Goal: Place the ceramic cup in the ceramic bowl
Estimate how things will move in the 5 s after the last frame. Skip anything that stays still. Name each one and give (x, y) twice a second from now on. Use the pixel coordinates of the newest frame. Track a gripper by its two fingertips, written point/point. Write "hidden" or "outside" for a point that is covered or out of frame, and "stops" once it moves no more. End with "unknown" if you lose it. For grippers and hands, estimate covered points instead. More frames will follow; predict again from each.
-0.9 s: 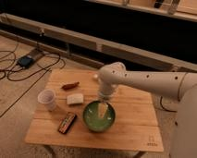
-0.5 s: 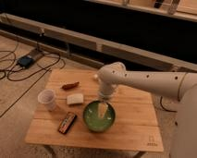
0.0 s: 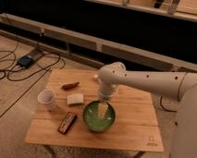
white cup: (48, 100) (48, 100) (48, 100) (48, 100) (48, 100) (48, 100) hidden (48, 100) (48, 100) (50, 103) (63, 96)
robot's right gripper: (100, 118)/(98, 100) (100, 118)/(98, 100) (100, 118)/(98, 100) (94, 118)/(92, 99) (78, 120)/(71, 99) (62, 120)/(52, 101) (56, 119)/(44, 102) (58, 116)/(46, 101) (55, 112)/(50, 105) (54, 107)/(53, 106) (67, 102)/(66, 101)

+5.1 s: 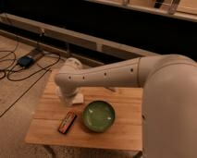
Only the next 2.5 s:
white cup: (65, 95) (91, 99) (94, 104) (95, 105) (97, 107) (98, 109)
robot's right gripper: (70, 101)/(69, 100) (93, 107)/(93, 106) (94, 113)/(94, 111) (98, 115)/(96, 109) (101, 122)/(97, 105) (101, 126)/(97, 104)

